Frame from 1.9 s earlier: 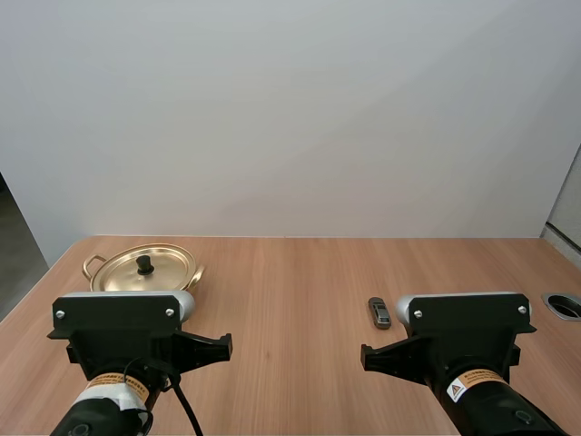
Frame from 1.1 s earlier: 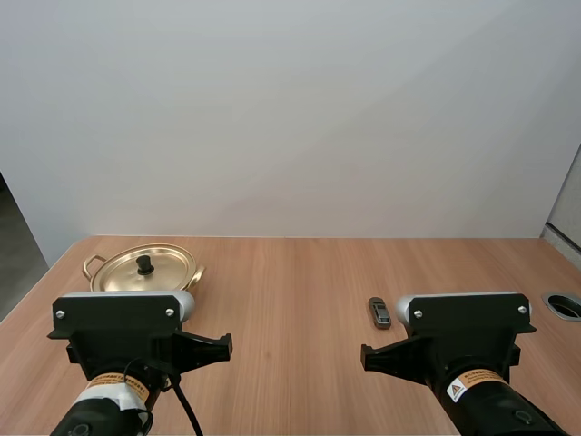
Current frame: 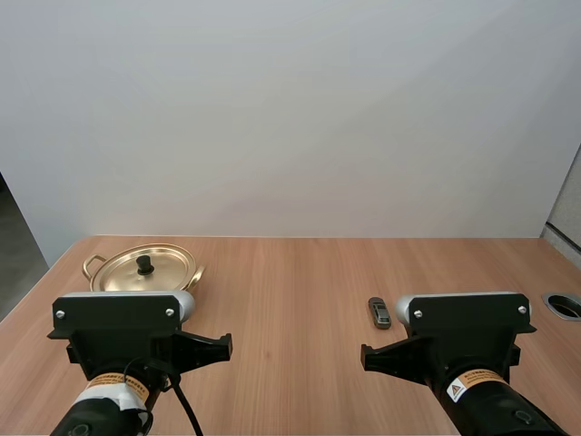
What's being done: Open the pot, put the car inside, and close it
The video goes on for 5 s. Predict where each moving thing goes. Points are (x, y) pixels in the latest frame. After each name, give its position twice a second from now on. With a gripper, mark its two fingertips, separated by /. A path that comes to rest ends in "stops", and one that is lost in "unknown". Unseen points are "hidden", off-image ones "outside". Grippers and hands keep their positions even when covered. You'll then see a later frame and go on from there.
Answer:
robot's left gripper: (177, 306)/(177, 306) (177, 306)/(177, 306) (177, 300)/(177, 300) (111, 212)/(111, 212) (56, 257)/(56, 257) (95, 233)/(95, 233) (97, 155)/(97, 155) (128, 184)/(131, 186) (107, 197)/(148, 214) (112, 203)/(151, 218) (107, 242)/(145, 255)
robot's right gripper: (411, 319)/(411, 319) (411, 319)/(411, 319) (413, 309)/(413, 309) (445, 199)/(445, 199) (455, 210)/(455, 210) (434, 236)/(434, 236) (429, 241)/(429, 241) (426, 241)/(426, 241) stops

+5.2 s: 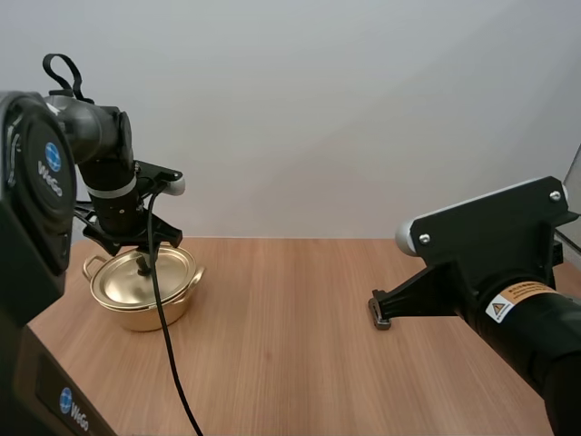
gold lid with black knob: (144, 274) (144, 274) (144, 274) (145, 275) (147, 256) (148, 166) (133, 104) (131, 93) stops
robot's left gripper: (118, 248)/(155, 259) (125, 249)/(160, 259) (127, 252)/(161, 262) (124, 259)/(156, 269) (136, 255)/(151, 259) (135, 148)/(154, 150) (110, 86)/(135, 91) (108, 82)/(133, 87) (109, 84)/(134, 89) stops
robot's right gripper: (426, 244)/(426, 244) (429, 245)/(429, 245) (432, 245)/(432, 245) (433, 246)/(433, 246) (432, 248)/(432, 248) (434, 231)/(434, 231) (394, 232)/(430, 223) (367, 279)/(401, 274) (361, 294)/(394, 290) (362, 305)/(391, 300) (364, 311)/(388, 306)

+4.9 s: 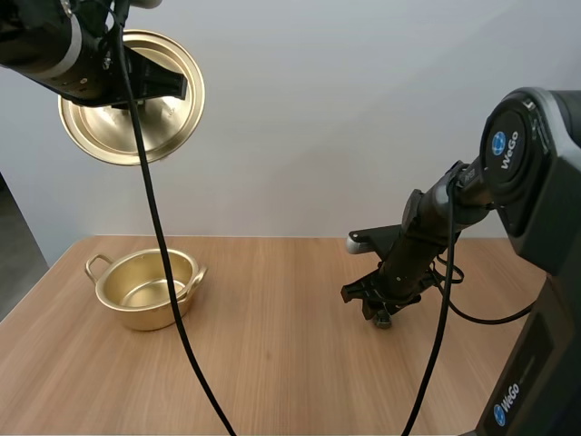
gold lid with black knob: (132, 97) (132, 97) (136, 71) (109, 46) (81, 21) (72, 14) (75, 20) (80, 66) (126, 156) (139, 191) (152, 225)
gold two-handled pot: (147, 289) (147, 289) (147, 289) (147, 289) (147, 289) (152, 289) (160, 290) stops
dark grey toy car: (379, 312) (378, 312) (336, 235) (260, 245) (185, 256) (158, 273) (164, 295) stops
robot's left gripper: (110, 87)/(135, 91) (110, 86)/(135, 91) (111, 61)/(138, 64) (65, 37)/(97, 41) outside outside outside (49, 59)/(82, 62) (102, 144)/(125, 146) (135, 211)/(153, 211) (137, 247)/(154, 247)
robot's right gripper: (364, 312)/(388, 307) (370, 310)/(385, 307) (330, 231)/(342, 227) (226, 233)/(237, 227) (166, 264)/(176, 255) (156, 286)/(165, 278) (151, 290)/(170, 273) (177, 225)/(180, 224) (285, 177)/(285, 177) (317, 107)/(317, 107) (322, 104)/(322, 104)

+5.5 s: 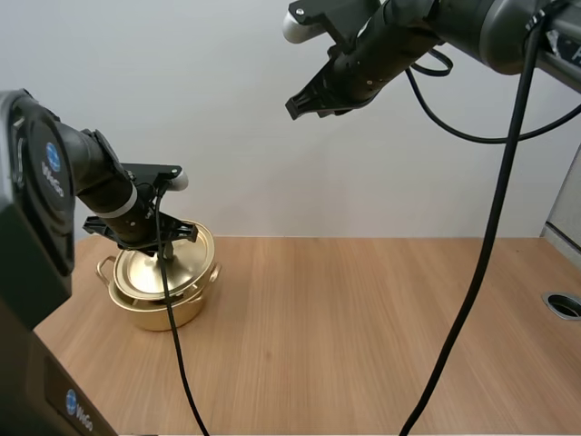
gold lid with black knob: (164, 260) (160, 276) (159, 278) (155, 280) stops
robot's left gripper: (154, 252)/(169, 253) (145, 268)/(161, 270) (142, 267)/(171, 270) (132, 197)/(178, 200) (159, 170)/(213, 175) (134, 205)/(197, 206) (140, 279)/(198, 280) (146, 306)/(202, 303) (145, 304)/(201, 300) (138, 306)/(196, 307) (134, 307)/(192, 307)
robot's right gripper: (322, 104)/(322, 104) (322, 105)/(322, 105) (322, 105)/(322, 105) (349, 94)/(349, 94) (349, 82)/(349, 82) (365, 97)/(365, 97) (399, 135)/(399, 135) (403, 220)/(403, 220) (406, 215)/(406, 215) (410, 208)/(410, 208) (411, 209)/(411, 209)

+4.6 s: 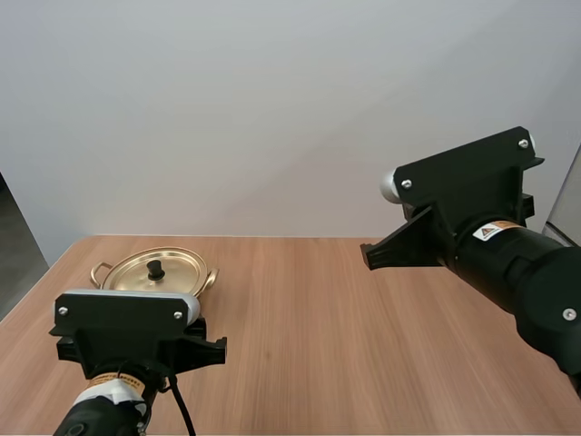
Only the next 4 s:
robot's left gripper: (138, 306)/(196, 307) (139, 307)/(196, 308) (149, 306)/(195, 309) (171, 307)/(172, 307) stops
robot's right gripper: (409, 209)/(409, 209) (411, 209)/(411, 209) (411, 209)/(411, 209) (410, 211)/(410, 211) (414, 271)/(414, 271) (417, 283)/(417, 283) (427, 319)/(427, 319) stops

